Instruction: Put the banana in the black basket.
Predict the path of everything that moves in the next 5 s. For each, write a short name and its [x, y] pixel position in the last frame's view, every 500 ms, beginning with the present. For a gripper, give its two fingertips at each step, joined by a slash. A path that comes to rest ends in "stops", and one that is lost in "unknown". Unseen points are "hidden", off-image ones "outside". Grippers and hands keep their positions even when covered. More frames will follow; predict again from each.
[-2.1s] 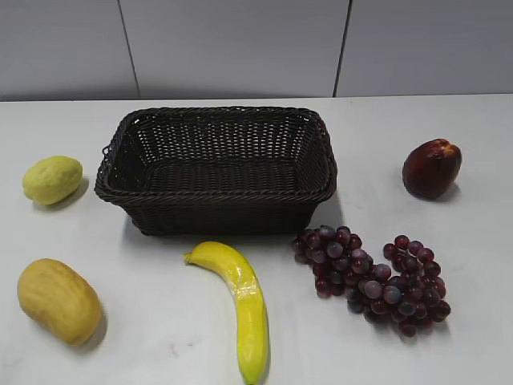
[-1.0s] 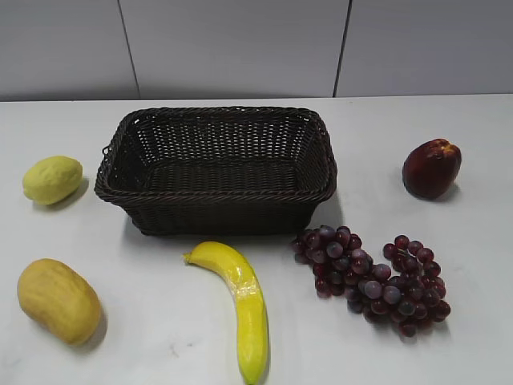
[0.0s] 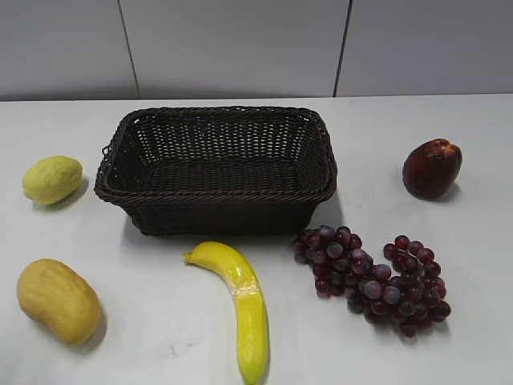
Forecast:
yellow banana: [242, 303] [242, 303] [242, 303] [242, 303] [242, 303] [242, 303] [242, 303] [242, 304] [238, 311] [227, 331] [220, 349]
robot's left gripper: outside outside/[35, 187] [115, 275]/[167, 298] [210, 278]/[263, 306] [224, 279]/[283, 298] [210, 269]/[267, 278] [211, 293]/[268, 302] [215, 300]/[270, 309] [229, 309]/[266, 313] [204, 341]/[243, 347] [199, 362]/[242, 372]

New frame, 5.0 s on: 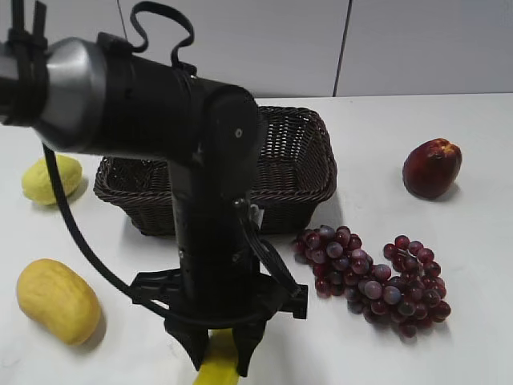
yellow banana: [220, 349] [274, 220] [256, 179] [238, 139] [244, 148] [255, 168] [240, 168] [238, 173] stops
robot's left gripper: [199, 362]/[242, 372] [261, 213]/[307, 222] [229, 70]/[266, 74] [232, 112]/[256, 128] [221, 121]/[257, 150] [176, 89]/[222, 117] [122, 15]/[177, 38] [25, 65]/[81, 80] outside outside outside

